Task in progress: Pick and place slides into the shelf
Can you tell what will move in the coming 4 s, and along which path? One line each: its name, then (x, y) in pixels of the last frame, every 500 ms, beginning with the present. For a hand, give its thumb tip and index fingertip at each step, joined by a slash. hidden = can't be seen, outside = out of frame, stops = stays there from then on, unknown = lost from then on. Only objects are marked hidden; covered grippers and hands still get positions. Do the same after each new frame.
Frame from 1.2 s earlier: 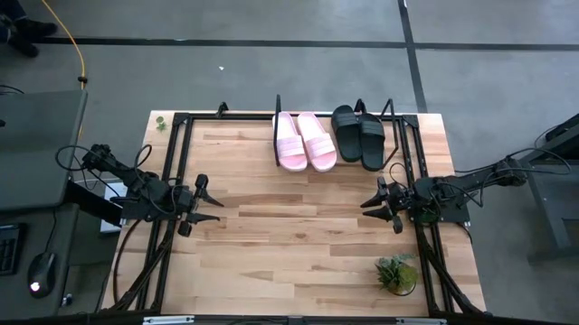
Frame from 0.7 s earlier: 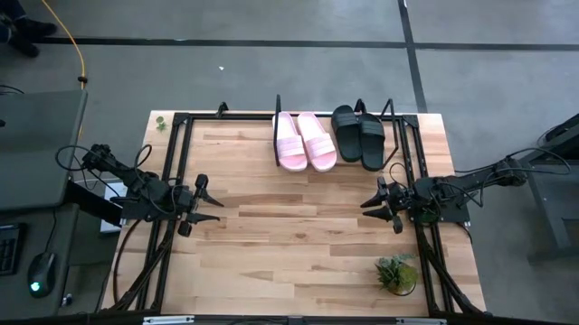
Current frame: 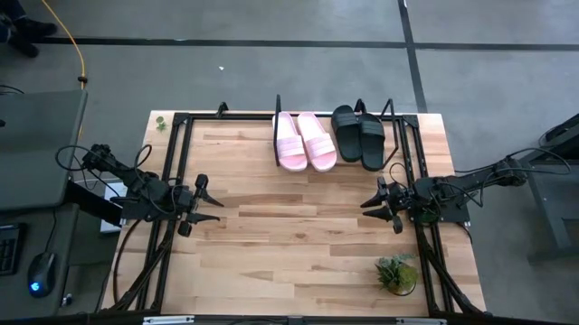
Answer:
human hand: outside outside outside outside outside (5, 280)/(25, 262) (15, 270)/(40, 255) (19, 269)/(46, 256) (19, 270)/(45, 257)

